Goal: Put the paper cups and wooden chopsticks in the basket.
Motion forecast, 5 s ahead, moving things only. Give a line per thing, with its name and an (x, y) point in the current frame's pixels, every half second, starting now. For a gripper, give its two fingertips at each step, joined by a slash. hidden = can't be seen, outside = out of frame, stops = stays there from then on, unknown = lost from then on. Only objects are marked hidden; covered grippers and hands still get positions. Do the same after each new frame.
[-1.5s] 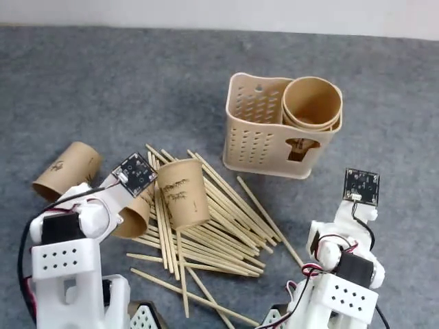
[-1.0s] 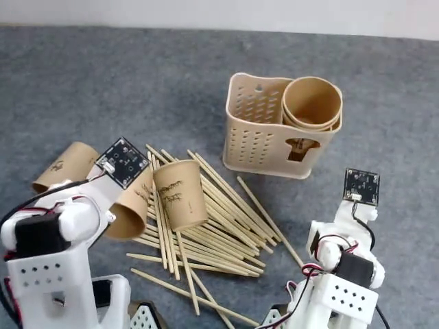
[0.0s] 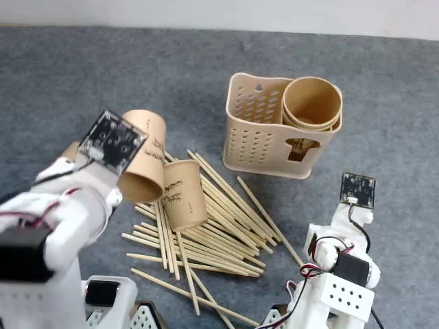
brown paper cup: (141, 156) (176, 152) (212, 148) (245, 137) (264, 118) (283, 102) (291, 103) (301, 110) (306, 104) (309, 94) (310, 98)
left gripper: (117, 158)/(121, 160) (149, 151)/(154, 154) (182, 145)/(187, 148) (210, 133)/(215, 137) (234, 115)/(238, 118) (255, 100)/(260, 103) (266, 101)/(271, 104) (270, 104)/(286, 117) (282, 94)/(307, 105) (296, 81)/(329, 86) (244, 88)/(289, 91)

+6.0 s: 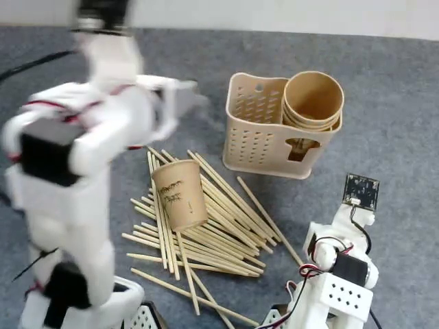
brown paper cup: hidden hidden (68, 176) (70, 176) (75, 172) (71, 164) (56, 158) (64, 141) (107, 118) (154, 104) (200, 92)
left gripper: (141, 103)/(208, 101) (87, 139)/(147, 130) (51, 178)/(101, 163) (51, 200)/(97, 188) (63, 191)/(111, 185) (66, 180)/(86, 179) (61, 169)/(71, 169) (71, 150)/(81, 151) (114, 129)/(123, 132) (159, 118)/(168, 122) (202, 109)/(211, 114)

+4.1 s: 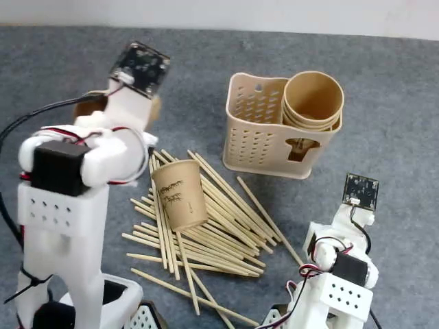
brown paper cup: (117, 114) (163, 101) (209, 89) (255, 77) (269, 83) (285, 87) (298, 84) (302, 74) stops
left gripper: (123, 125)/(133, 128) (167, 116)/(177, 120) (211, 107)/(220, 112) (255, 98)/(263, 104) (277, 100)/(286, 107) (292, 101)/(308, 114) (298, 96)/(322, 117) (308, 88)/(328, 108) (311, 91)/(329, 112) (319, 99)/(327, 123) (334, 82)/(343, 112)

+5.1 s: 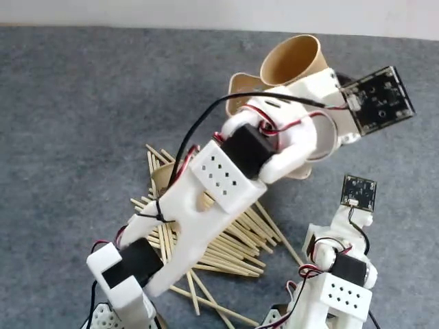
brown paper cup: (303, 77) (303, 77) (303, 77) (310, 93) (312, 104) stops
wooden chopstick: (183, 252) (183, 252) (183, 252) (183, 252) (183, 252) (183, 252) (183, 252) (183, 252) (183, 252) (181, 253) (171, 256)
left gripper: (338, 79)/(346, 110) (331, 58)/(347, 88) (258, 27)/(291, 30) (311, 75)/(328, 91) (319, 82)/(332, 95) (304, 79)/(318, 93) (286, 74)/(302, 88) (223, 88)/(243, 98) (149, 116)/(171, 123) (143, 141)/(167, 148) (163, 164)/(187, 169)

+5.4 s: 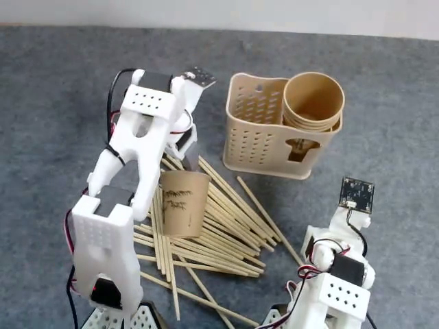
brown paper cup: (185, 204) (182, 203) (182, 203) (182, 203) (176, 200) (149, 187) (146, 175) (162, 140) (218, 80) (285, 49) (316, 69)
wooden chopstick: (170, 256) (170, 256) (170, 256) (170, 256) (167, 255) (153, 253) (150, 252) stops
wooden chopstick: (152, 210) (152, 210) (152, 210) (152, 210) (150, 210) (137, 210) (129, 209) stops
wooden chopstick: (157, 215) (157, 215) (157, 215) (157, 215) (154, 215) (141, 215) (130, 213) stops
wooden chopstick: (162, 221) (162, 221) (162, 221) (162, 221) (159, 222) (144, 222) (133, 219) stops
left gripper: (171, 167)/(194, 172) (172, 162)/(179, 165) (176, 149)/(182, 152) (174, 158)/(198, 169) (176, 176)/(199, 184) (171, 174)/(177, 178) (170, 162)/(176, 165) (183, 124)/(189, 127) (238, 76)/(244, 80) (306, 52)/(312, 57) (337, 73)/(342, 78)

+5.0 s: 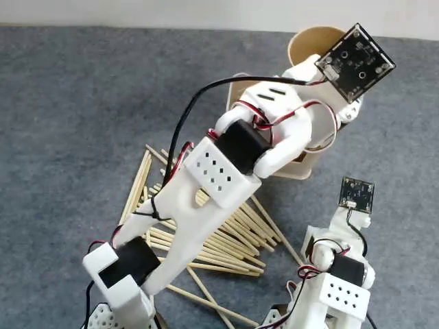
brown paper cup: (316, 69) hidden hidden (313, 102) stops
left gripper: (337, 73)/(342, 78) (336, 71)/(371, 88) (311, 86)/(333, 101) (290, 91)/(306, 103) (275, 78)/(296, 88) (202, 80)/(230, 81) (164, 101)/(195, 105) (130, 131)/(159, 133) (89, 162)/(114, 159) (78, 178)/(98, 174) (73, 191)/(89, 187)
right gripper: (340, 221)/(348, 223) (340, 221)/(348, 223) (340, 221)/(348, 223) (340, 221)/(348, 223) (340, 221)/(348, 223) (341, 220)/(349, 222) (341, 220)/(349, 222) (341, 220)/(349, 222) (341, 220)/(349, 222) (338, 215)/(346, 216) (335, 208)/(343, 209)

